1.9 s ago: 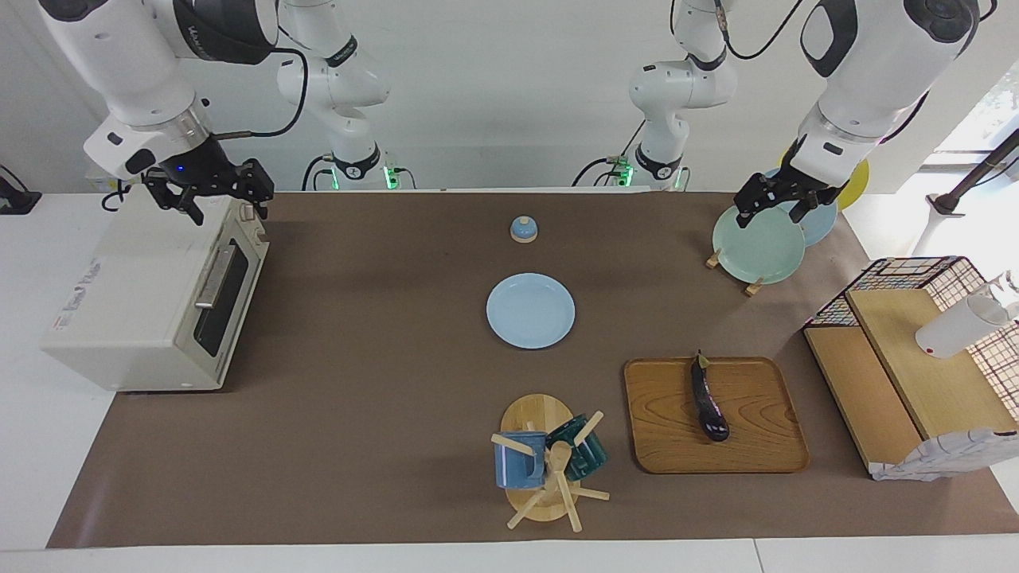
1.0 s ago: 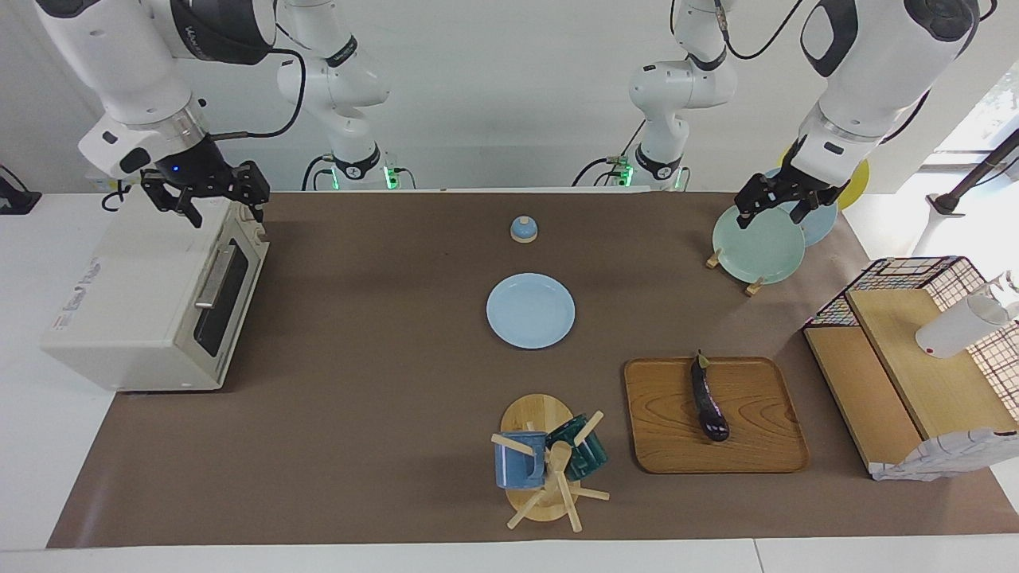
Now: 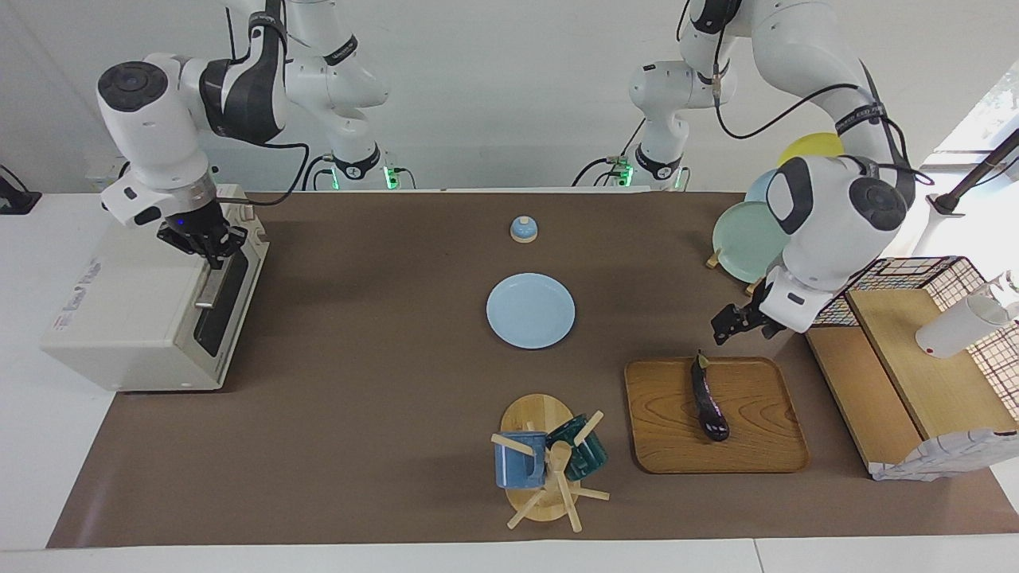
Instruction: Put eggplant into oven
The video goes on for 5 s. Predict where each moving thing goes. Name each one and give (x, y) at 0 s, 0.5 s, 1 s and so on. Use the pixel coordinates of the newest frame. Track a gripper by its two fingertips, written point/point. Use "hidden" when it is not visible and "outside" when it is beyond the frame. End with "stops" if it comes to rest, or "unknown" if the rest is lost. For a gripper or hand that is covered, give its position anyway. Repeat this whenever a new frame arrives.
dark purple eggplant: (707, 399) (707, 399) (707, 399) (707, 399) (707, 395) (704, 364) (614, 313) (548, 303) (535, 306) stops
oven door with glass window: (226, 296) (226, 296) (231, 303) (251, 314) (264, 320) (271, 321) stops
robot's left gripper: (723, 339)/(768, 333) (696, 384)/(739, 380) (685, 395)/(729, 394) (678, 395)/(715, 396) (694, 397)/(707, 397) (684, 348)/(698, 347) (574, 301)/(588, 299) (526, 298)/(539, 298) (523, 307)/(537, 306) (547, 308)/(589, 304) (648, 303)/(694, 297)
robot's right gripper: (215, 264)/(216, 264) (217, 275)/(218, 275) (236, 279)/(237, 279) (299, 304)/(299, 304) (315, 316)/(316, 316) (322, 324)/(322, 324) (335, 323)/(336, 323) (326, 322)/(347, 320) (323, 319)/(368, 313) (334, 317)/(379, 310) (449, 292)/(493, 280)

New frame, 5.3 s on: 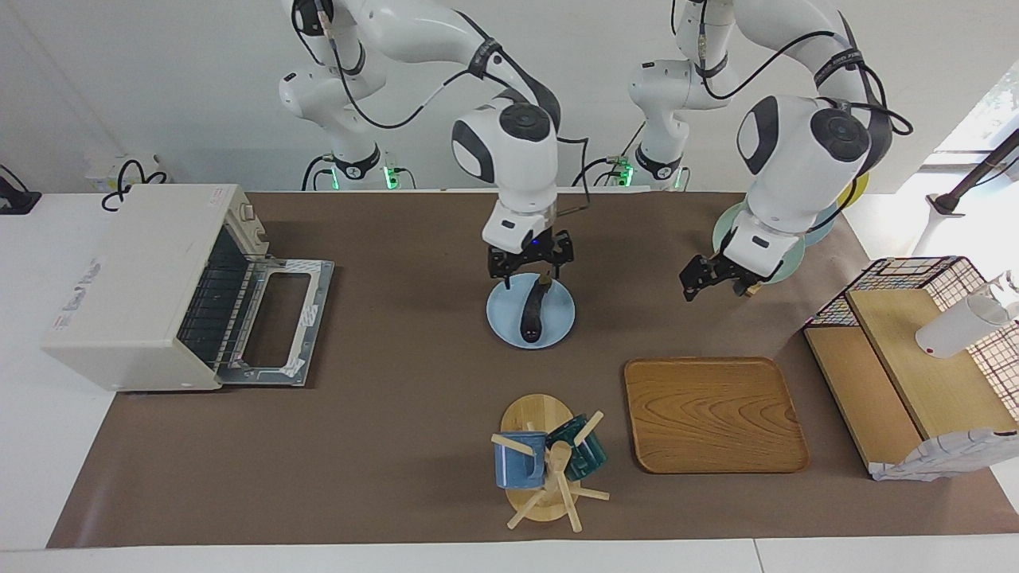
dark purple eggplant: (533, 310) (533, 310) (533, 310) (532, 312) (512, 315) (442, 316) (319, 308) (204, 302) (212, 297) (225, 290) (227, 291)
light blue plate: (530, 310) (530, 310) (531, 310) (528, 312) (507, 316) (439, 315) (322, 303) (225, 296) stops
robot's left gripper: (707, 292)/(753, 287) (720, 257)/(768, 253) (731, 227)/(781, 223) (739, 224)/(790, 221) (744, 224)/(796, 221) stops
robot's right gripper: (529, 295)/(573, 287) (551, 312)/(592, 302) (548, 313)/(586, 304) (564, 312)/(571, 311) (555, 307)/(556, 306) (448, 298)/(449, 297) (305, 272)/(307, 272) (267, 277)/(268, 277) (270, 278)/(272, 277) (255, 280)/(270, 275) (302, 287)/(306, 286)

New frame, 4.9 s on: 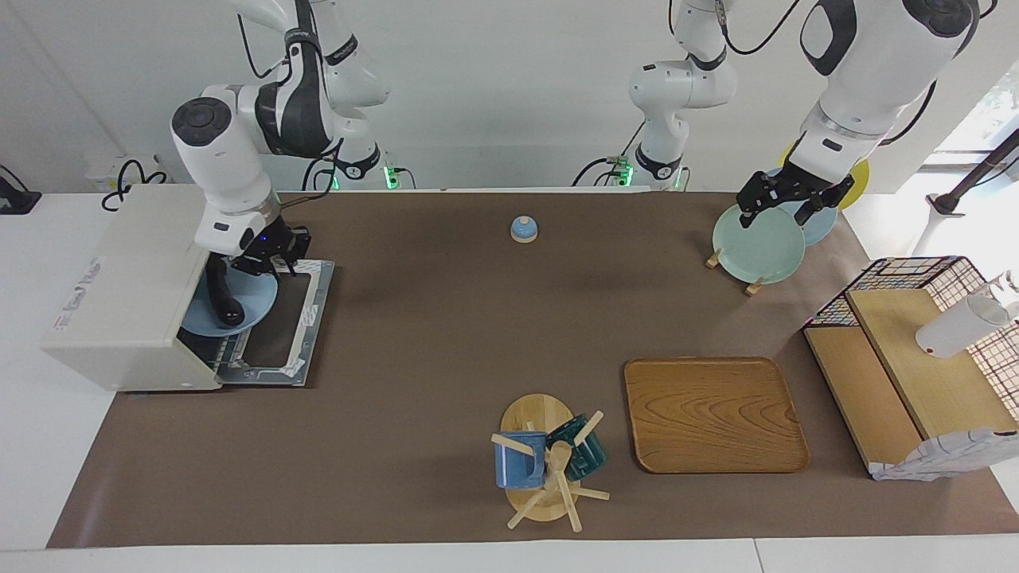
light blue plate: (228, 298) (228, 298) (228, 298) (228, 298) (228, 298) (206, 293) (188, 293) stops
oven door with glass window: (277, 322) (277, 322) (277, 322) (277, 322) (277, 322) (255, 314) (228, 298) stops
robot's right gripper: (277, 280)/(292, 274) (331, 316)/(331, 316) (334, 320)/(334, 320) (330, 320)/(330, 320) (325, 319)/(326, 319) (291, 302)/(291, 302) (225, 280)/(225, 280) (223, 258)/(232, 255) (212, 246)/(265, 227) (235, 225)/(292, 216) (226, 227)/(282, 219)

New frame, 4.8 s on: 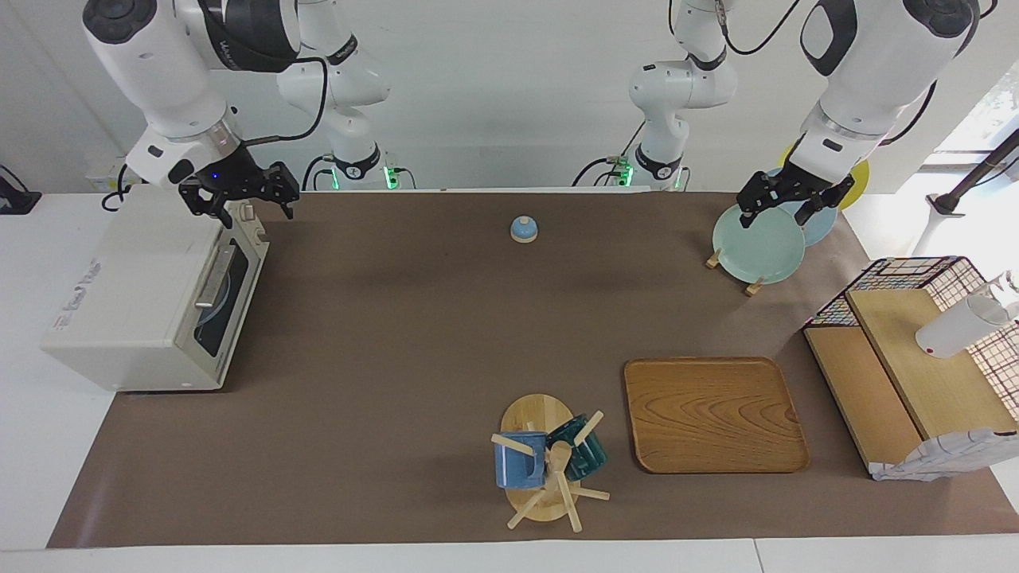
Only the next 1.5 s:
robot's right gripper: (227, 225)/(283, 217) (221, 229)/(279, 222) (216, 229)/(274, 221) (207, 227)/(265, 221)

